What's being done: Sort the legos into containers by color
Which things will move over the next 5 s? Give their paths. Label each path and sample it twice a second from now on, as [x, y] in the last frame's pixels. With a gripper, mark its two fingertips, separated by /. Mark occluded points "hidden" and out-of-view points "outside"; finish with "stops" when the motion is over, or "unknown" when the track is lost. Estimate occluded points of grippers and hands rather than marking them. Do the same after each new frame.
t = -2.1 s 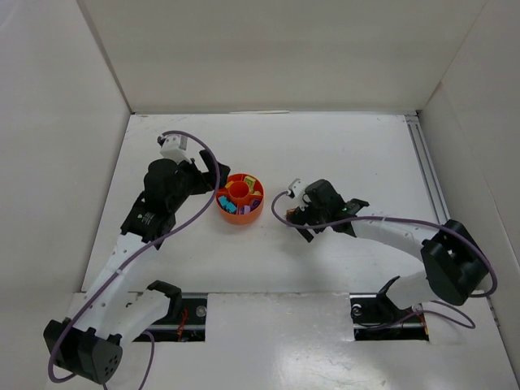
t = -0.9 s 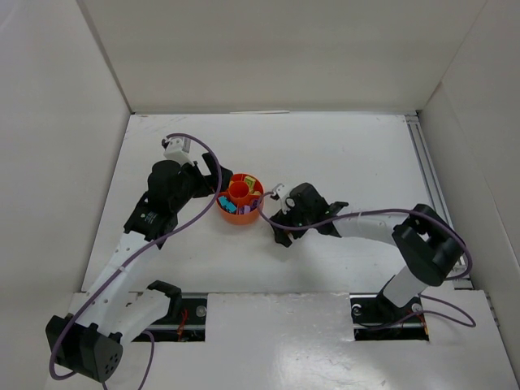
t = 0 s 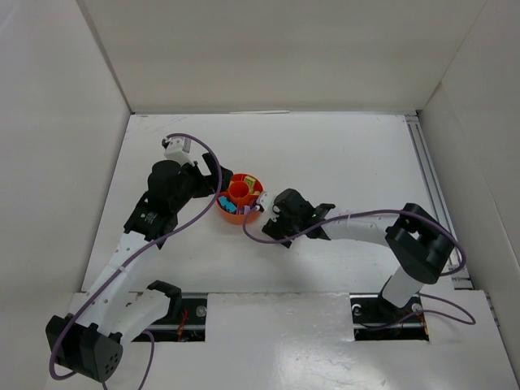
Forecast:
brown lego plate: hidden hidden hidden [285, 211] [285, 214] [284, 206] [278, 196] [262, 180] hidden hidden hidden
robot's left gripper: [205, 176]/[231, 172] [205, 176]/[231, 172] [214, 176]/[238, 175] [266, 208]/[279, 219] [276, 206]/[283, 208] [283, 210]/[285, 210] [281, 204]/[284, 204] [251, 181]/[255, 181] [232, 186]/[236, 186] [230, 190]/[239, 189] [216, 181]/[246, 178]
robot's right gripper: [279, 238]/[289, 218] [280, 238]/[286, 227] [285, 238]/[289, 230] [285, 218]/[289, 208] [282, 221]/[286, 211] [283, 213]/[288, 203] [282, 212]/[288, 198] [280, 210]/[297, 184] [296, 210]/[317, 189] [304, 211]/[326, 191] [302, 220]/[314, 197]

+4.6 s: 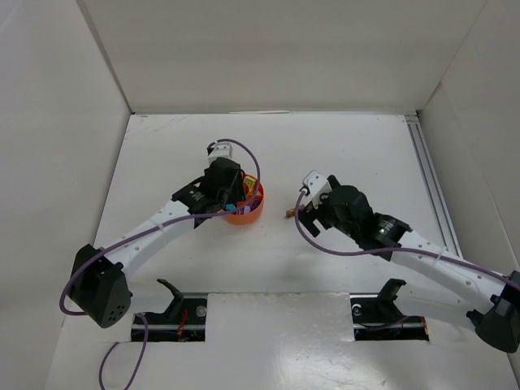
narrow brown lego piece: [293, 212] [293, 212] [292, 211] [285, 204] [284, 200] [281, 214] [274, 215] [273, 218] hidden hidden hidden
robot's left gripper: [229, 191]/[242, 189] [211, 182]/[240, 178] [212, 189]/[242, 185] [212, 189]/[241, 185] [247, 189]/[270, 193] [270, 197]/[285, 210] [272, 210]/[277, 225] [275, 216]/[276, 220] [246, 186]/[249, 187] [231, 181]/[234, 181] [232, 183]/[241, 182]
robot's right gripper: [303, 216]/[323, 194] [303, 217]/[314, 195] [297, 215]/[302, 200] [294, 213]/[294, 210] [287, 208]/[288, 203] [277, 218]/[277, 214] [277, 224]/[277, 219] [276, 228]/[275, 223] [293, 210]/[310, 184] [321, 203]/[345, 184] [323, 203]/[347, 185]

